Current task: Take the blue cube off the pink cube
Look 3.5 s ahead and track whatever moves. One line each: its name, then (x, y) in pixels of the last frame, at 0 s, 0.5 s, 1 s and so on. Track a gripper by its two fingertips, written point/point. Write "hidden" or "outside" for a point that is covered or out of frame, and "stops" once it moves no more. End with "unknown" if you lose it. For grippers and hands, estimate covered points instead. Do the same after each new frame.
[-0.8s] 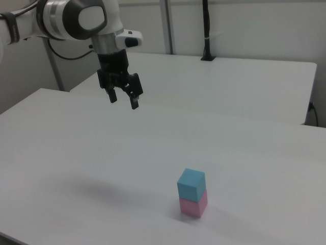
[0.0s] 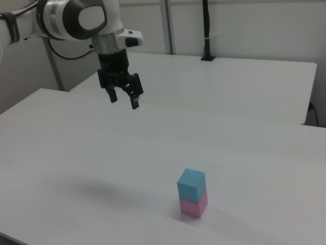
blue cube: (192, 185) (192, 185) (192, 185) (192, 185) (192, 185) (178, 172) (162, 156) (127, 151)
gripper: (134, 108)/(114, 102) (135, 108)/(115, 102) (158, 118)/(134, 112) (203, 162)/(175, 155) (207, 183)/(179, 176) (202, 189)/(181, 184) (176, 163)/(161, 161) (125, 149)/(113, 147)

